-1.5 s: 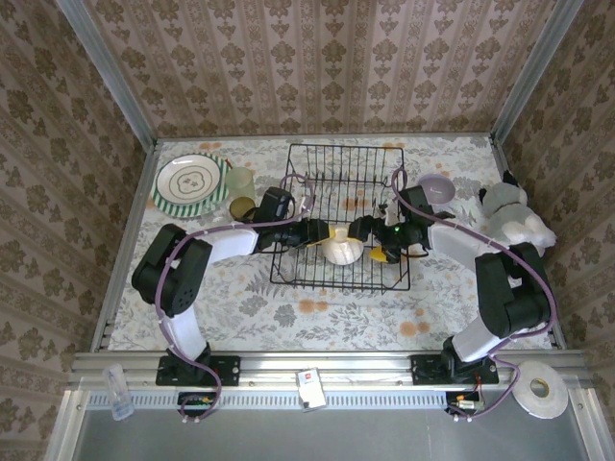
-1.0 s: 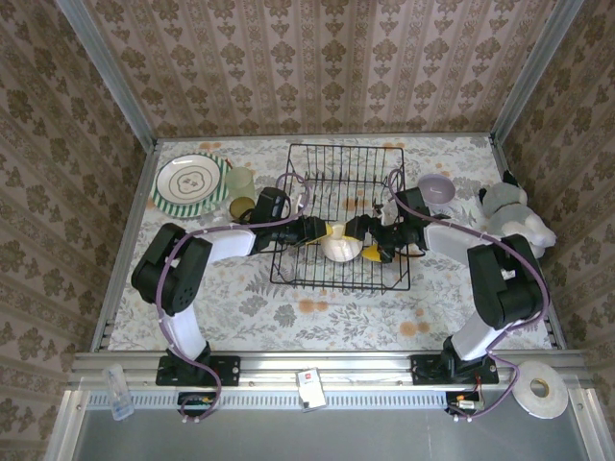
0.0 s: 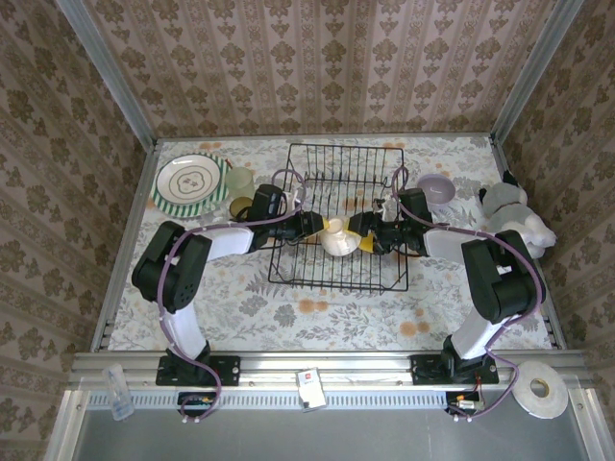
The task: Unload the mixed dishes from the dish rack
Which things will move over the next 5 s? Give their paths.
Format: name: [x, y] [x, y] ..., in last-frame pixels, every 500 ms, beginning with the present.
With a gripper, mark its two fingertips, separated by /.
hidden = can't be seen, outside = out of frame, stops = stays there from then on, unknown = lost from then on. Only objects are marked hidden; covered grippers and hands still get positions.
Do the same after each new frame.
white bowl: [340, 237] [335, 232] [331, 226] [330, 226] [330, 227] [331, 228] [335, 220] [335, 218] [338, 208] [348, 196] [417, 186]
black wire dish rack: [341, 219] [337, 219] [332, 219] [332, 220] [333, 222] [333, 224] [313, 223] stops
robot's left gripper: [320, 233]/[326, 230] [317, 226]/[323, 223] [312, 222]/[318, 218] [311, 224]/[318, 221] [312, 225]/[319, 221] [308, 229]/[319, 223] [299, 236]/[320, 230] [298, 238]/[321, 234] [290, 216]/[320, 217] [226, 213]/[261, 213] [222, 237]/[255, 236]
robot's right gripper: [343, 229]/[353, 241] [340, 229]/[346, 237] [334, 224]/[339, 231] [331, 221]/[335, 226] [331, 221]/[334, 225] [331, 222]/[334, 226] [324, 209]/[326, 211] [327, 207]/[328, 208] [334, 196]/[335, 197] [342, 187]/[342, 188] [403, 160]/[405, 160]

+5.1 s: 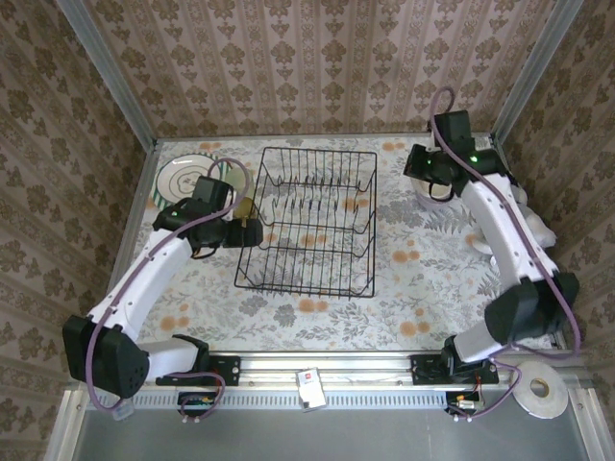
black wire dish rack: [309, 223] [309, 223] [309, 223] [309, 223] [309, 223] [309, 223] [309, 223] [309, 223] [309, 223] [310, 223] [332, 211]
robot's left gripper: [222, 236]/[256, 235] [225, 230]/[258, 234] [240, 221]/[268, 232] [244, 219]/[271, 232] [244, 219]/[271, 232] [243, 219]/[271, 231] [241, 219]/[269, 231] [223, 226]/[255, 227] [233, 246]/[255, 244] [248, 250]/[256, 250] [270, 240]/[271, 240]
robot's right gripper: [413, 164]/[414, 165] [429, 172]/[431, 172] [424, 172]/[426, 172] [420, 178]/[421, 178] [419, 180]/[420, 180] [417, 181]/[420, 182] [413, 173]/[428, 175] [398, 163]/[426, 169] [368, 216]/[391, 219] [369, 223]/[374, 224] [389, 208]/[390, 208]

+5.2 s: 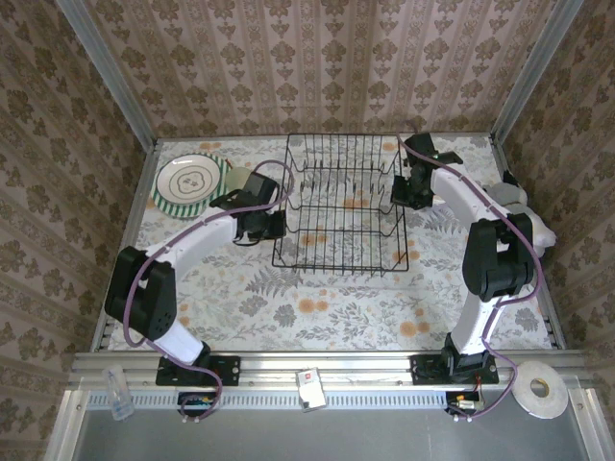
robot's left gripper: [281, 231]/[282, 231] [283, 226]/[297, 224] [226, 197]/[259, 192] [166, 239]/[206, 230] [155, 250]/[190, 236] [167, 233]/[201, 224] [177, 222]/[211, 219] [180, 222]/[214, 219] [180, 223]/[214, 220] [169, 221]/[204, 215] [168, 226]/[202, 218]
robot's right gripper: [399, 202]/[400, 202] [395, 190]/[408, 193] [406, 157]/[441, 167] [431, 203]/[468, 214] [425, 212]/[460, 221] [426, 215]/[461, 222] [432, 219]/[467, 226] [431, 217]/[466, 225] [431, 215]/[466, 222] stops

